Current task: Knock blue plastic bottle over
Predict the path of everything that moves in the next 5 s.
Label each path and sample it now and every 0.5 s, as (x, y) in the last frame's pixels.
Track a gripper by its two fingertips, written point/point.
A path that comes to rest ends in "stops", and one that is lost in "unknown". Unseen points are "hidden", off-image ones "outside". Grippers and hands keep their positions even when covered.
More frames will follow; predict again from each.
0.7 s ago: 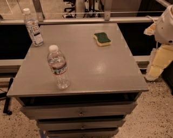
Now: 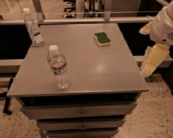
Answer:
robot gripper with yellow fingers: (144, 75)/(140, 32) (107, 58)/(106, 22) (86, 49)/(86, 17) (74, 44)/(76, 13) (66, 40)/(73, 13) (57, 34)/(68, 11) (44, 30)/(59, 10) (36, 32)/(52, 13) (28, 35)/(45, 15) (25, 32)/(37, 17) (26, 29)/(34, 21)

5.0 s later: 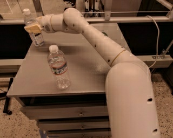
clear plastic bottle with white and blue label: (34, 29) (49, 25) (64, 20) (78, 22) (85, 33) (87, 45) (86, 50) (85, 51) (84, 53) stops
robot gripper with yellow fingers: (26, 29)/(34, 21) (41, 25)/(48, 17) (57, 21)/(62, 14) (71, 23)/(75, 15) (78, 34)/(81, 25) (80, 47)/(82, 36) (79, 53)/(81, 42) (78, 57)/(80, 43) (76, 61)/(79, 45) (77, 64)/(81, 44) (84, 66)/(91, 40)

